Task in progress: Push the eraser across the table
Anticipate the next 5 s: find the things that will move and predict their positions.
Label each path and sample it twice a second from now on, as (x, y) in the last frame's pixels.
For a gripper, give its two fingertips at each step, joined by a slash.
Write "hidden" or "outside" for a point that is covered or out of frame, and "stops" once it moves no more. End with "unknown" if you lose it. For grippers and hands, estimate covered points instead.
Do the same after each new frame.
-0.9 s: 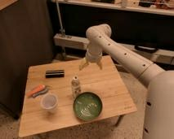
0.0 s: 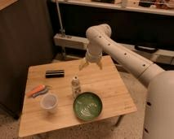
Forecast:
robot's right gripper: (98, 69)/(80, 71) (98, 69)/(80, 71) (98, 69)/(80, 71) (98, 69)/(80, 70) (94, 68)/(77, 65) (80, 64)/(73, 63) (71, 61)/(70, 61) (63, 60)/(62, 59) (57, 60)/(57, 60) (53, 64)/(52, 64) (51, 67)/(50, 67)

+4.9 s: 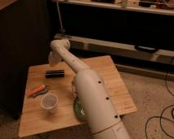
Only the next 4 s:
black eraser: (55, 74) (55, 74) (55, 75) (56, 75) (56, 77) (57, 80) (57, 83) (61, 88) (64, 92)
robot's right gripper: (51, 67)/(50, 67) (51, 68)/(50, 68) (53, 70)/(52, 70) (55, 71)/(54, 71) (55, 75)/(54, 75) (55, 77)/(54, 77) (56, 80)/(55, 80) (60, 85)/(59, 85) (63, 89)/(62, 89)

